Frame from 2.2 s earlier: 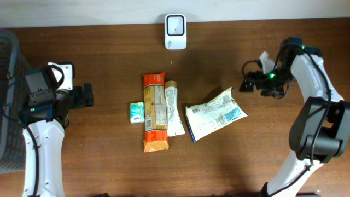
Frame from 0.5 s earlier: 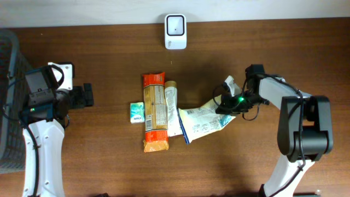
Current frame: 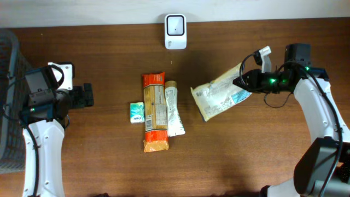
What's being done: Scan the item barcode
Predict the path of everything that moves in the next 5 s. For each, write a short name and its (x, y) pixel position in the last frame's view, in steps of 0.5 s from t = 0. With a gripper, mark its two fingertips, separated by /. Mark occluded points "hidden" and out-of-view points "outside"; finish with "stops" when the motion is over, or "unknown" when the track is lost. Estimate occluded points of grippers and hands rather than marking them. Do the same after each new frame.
pale yellow snack bag: (221, 94) (217, 117) (218, 116) (218, 115) (215, 112) (214, 112) (208, 113) (202, 103) (190, 86) (190, 89) (201, 82)
robot's right gripper: (234, 82)/(234, 82) (226, 105)/(237, 107) (222, 111)/(230, 91) (222, 114)/(222, 114) (214, 91)/(229, 81) (225, 104)/(236, 108) (215, 109)/(215, 109) (217, 89)/(217, 89) (197, 79)/(197, 79) (197, 81)/(197, 81) (209, 75)/(209, 75)

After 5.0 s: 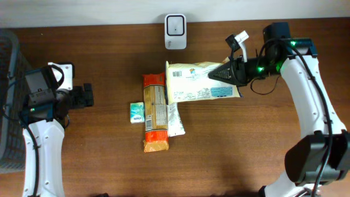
pale yellow snack bag: (201, 82) (199, 51) (191, 14) (191, 23) (190, 22) (200, 33) (262, 76) (278, 96) (281, 100) stops
robot's right gripper: (209, 75)/(209, 75) (219, 48)/(219, 48) (197, 16)/(197, 16) (186, 20)/(186, 20) (186, 20)/(186, 20) (207, 39)/(207, 39) (281, 76)/(281, 76) (289, 89)/(307, 107) (226, 65)/(247, 70) (169, 110)/(182, 109) (173, 116)/(174, 116)

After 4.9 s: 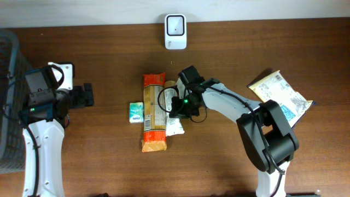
white tube with gold cap: (173, 108) (181, 91) (189, 75) (193, 62) (188, 22) (187, 27) (190, 38) (232, 85) (250, 97) (253, 96) (253, 96)
robot's right gripper: (172, 116)/(172, 116) (184, 93)/(184, 93) (186, 87)/(186, 87) (192, 57)/(193, 57) (194, 23)/(194, 23) (194, 29)/(194, 29) (196, 41)/(196, 40) (232, 91)/(233, 91) (243, 104)/(259, 104) (206, 75)/(220, 76) (160, 103)/(173, 103)

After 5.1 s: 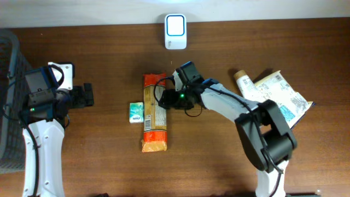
orange spaghetti packet: (155, 112) (158, 112) (182, 113) (180, 124) (181, 123) (186, 119) (178, 125) (189, 119) (200, 114) (203, 113) (181, 96)
robot's right gripper: (160, 105)/(172, 105) (159, 107)/(162, 108) (185, 103)/(185, 103) (168, 116)/(177, 112) (162, 121)/(180, 110) (181, 100)/(202, 91) (175, 114)/(178, 113) (207, 99)/(207, 99) (191, 107)/(205, 100) (197, 106)/(204, 103) (169, 90)/(170, 90)

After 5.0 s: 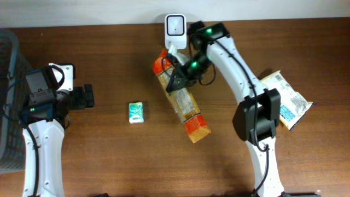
orange spaghetti packet: (181, 96) (186, 80) (194, 65) (198, 48) (178, 19) (166, 26) (167, 30) (179, 43) (228, 87) (231, 103) (228, 103)
robot's right gripper: (169, 90)/(170, 90) (181, 62)/(181, 64) (181, 62)/(181, 63) (188, 40)/(190, 38) (166, 14)/(167, 11) (156, 23)/(156, 20) (157, 26)/(157, 23) (166, 33)/(167, 29) (220, 90)/(223, 89) (214, 83)/(230, 80) (146, 107)/(156, 104)

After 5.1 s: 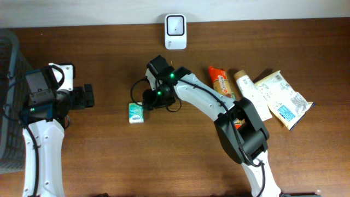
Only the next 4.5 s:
small teal tissue pack: (136, 112) (136, 113) (138, 115) hidden hidden hidden (177, 107) (178, 94) (179, 80) (180, 70)
robot's right gripper: (144, 108)/(154, 106) (137, 113)/(145, 111) (143, 115)/(143, 115) (170, 111)/(170, 111) (186, 97)/(186, 97) (177, 111)/(184, 105) (172, 104)/(186, 95) (177, 113)/(184, 110) (178, 102)/(179, 102) (183, 68)/(183, 68)

